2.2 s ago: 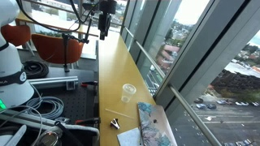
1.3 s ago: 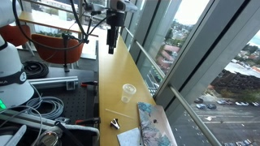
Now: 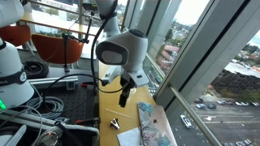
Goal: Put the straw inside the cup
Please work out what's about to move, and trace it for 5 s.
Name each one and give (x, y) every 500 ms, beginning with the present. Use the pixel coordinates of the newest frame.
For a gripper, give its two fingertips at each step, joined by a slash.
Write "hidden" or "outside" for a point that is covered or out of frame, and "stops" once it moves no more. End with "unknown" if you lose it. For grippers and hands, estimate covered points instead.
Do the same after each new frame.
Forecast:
clear plastic straw: (120, 114) (120, 114) (120, 114) (120, 114) (120, 114) (120, 114) (120, 111) (119, 98) (118, 83) (115, 65) (119, 57)
gripper: (123, 106)/(126, 93) (124, 115)/(127, 102) (124, 116)/(125, 104) (122, 118)/(123, 106) (123, 118)/(124, 109) (123, 116)/(124, 114) (123, 115)/(123, 115) (122, 104)/(122, 104) (123, 87)/(123, 87) (117, 64)/(117, 64) (122, 60)/(122, 60)

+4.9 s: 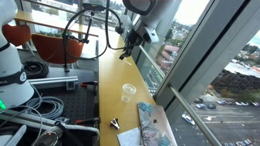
clear plastic straw: (117, 56) (123, 61) (128, 67) (130, 72) (127, 75) (125, 78) (125, 81) (125, 82) (125, 83) (126, 87) (127, 89)
gripper: (121, 59)/(121, 59) (124, 65)/(124, 65) (131, 70)/(131, 70) (131, 74)/(131, 74) (128, 78)/(128, 78) (124, 80)/(125, 80) (125, 82)/(126, 82) (126, 83)/(126, 83) (125, 84)/(125, 84) (125, 85)/(128, 83) (127, 80)/(133, 73)

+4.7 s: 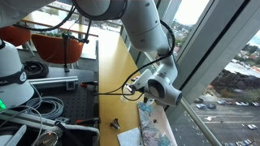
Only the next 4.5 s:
gripper: (126, 84)/(130, 80) (126, 72)/(132, 63) (112, 57)/(115, 48) (100, 52)/(100, 43) (113, 67)/(108, 59) (132, 73)/(125, 66) stops

